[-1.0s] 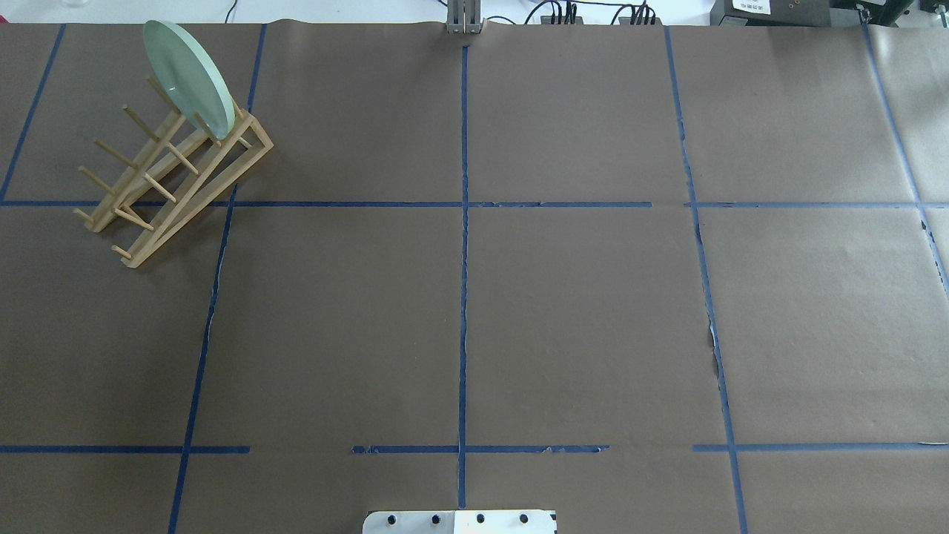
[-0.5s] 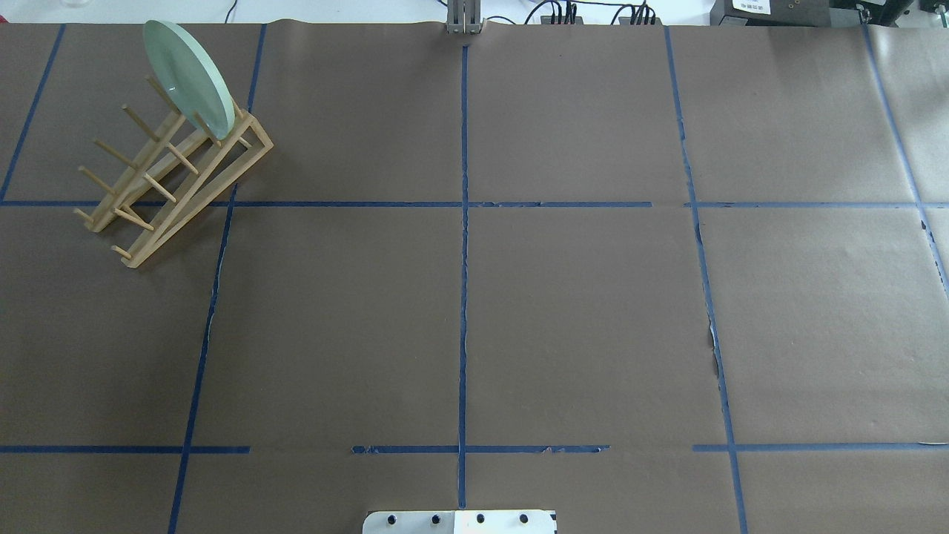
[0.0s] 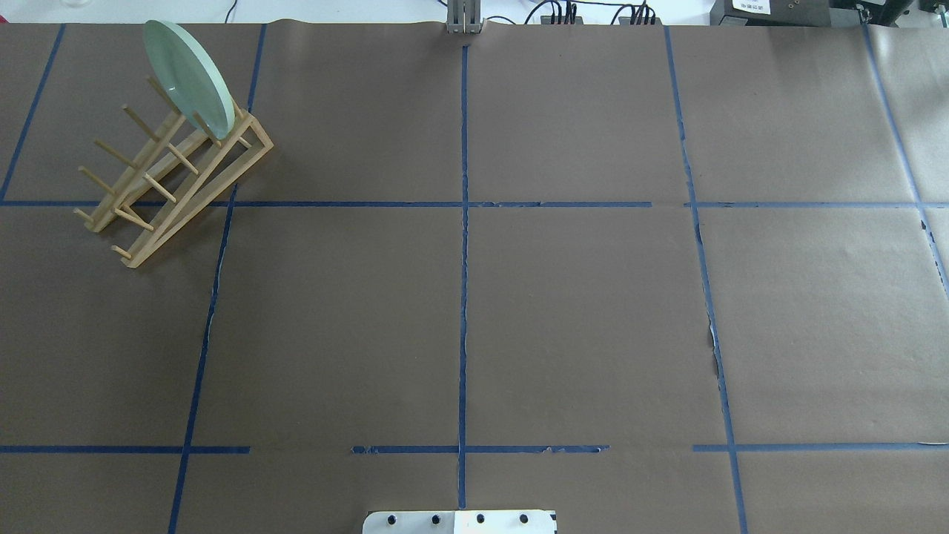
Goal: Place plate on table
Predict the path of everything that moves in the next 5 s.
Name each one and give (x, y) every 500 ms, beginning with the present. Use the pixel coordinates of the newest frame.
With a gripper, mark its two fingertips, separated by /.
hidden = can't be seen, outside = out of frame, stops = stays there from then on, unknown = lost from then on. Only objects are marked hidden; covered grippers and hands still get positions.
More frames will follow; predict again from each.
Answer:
pale green plate: (188, 79) (188, 79) (188, 79) (188, 79) (188, 79) (188, 79) (187, 79) (185, 72) (192, 37) (248, 58) (306, 138)
robot's left gripper: outside outside outside (49, 32)/outside (128, 45)/outside (158, 48)/outside (168, 37)/(172, 14) (173, 20)/(174, 19) outside outside (338, 90)/(339, 89)

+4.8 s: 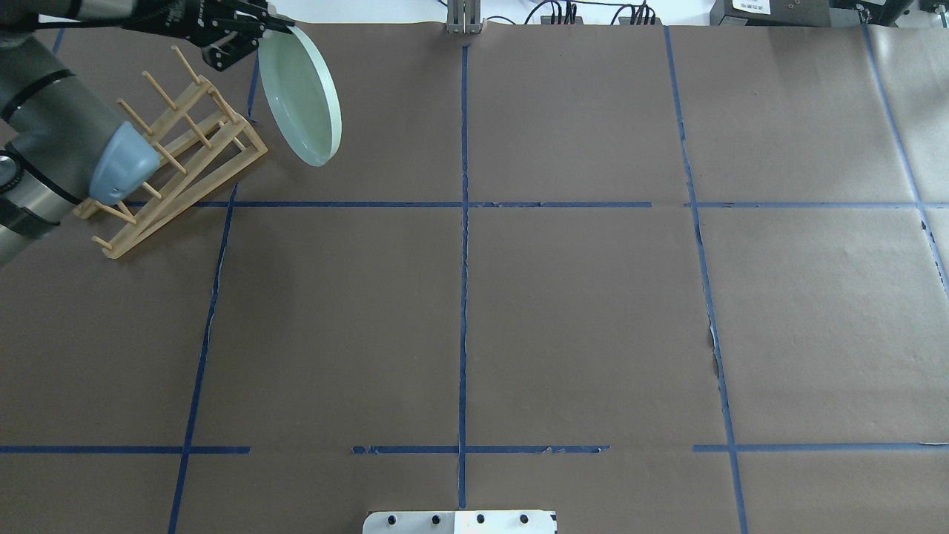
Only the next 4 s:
pale green plate: (300, 95) (313, 188) (316, 271) (311, 305) stops
robot's left gripper: (293, 29)/(293, 27) (364, 150)/(365, 149) (371, 244)/(372, 243) (368, 299)/(369, 299) (353, 267)/(388, 268) (214, 153)/(273, 158) outside outside outside

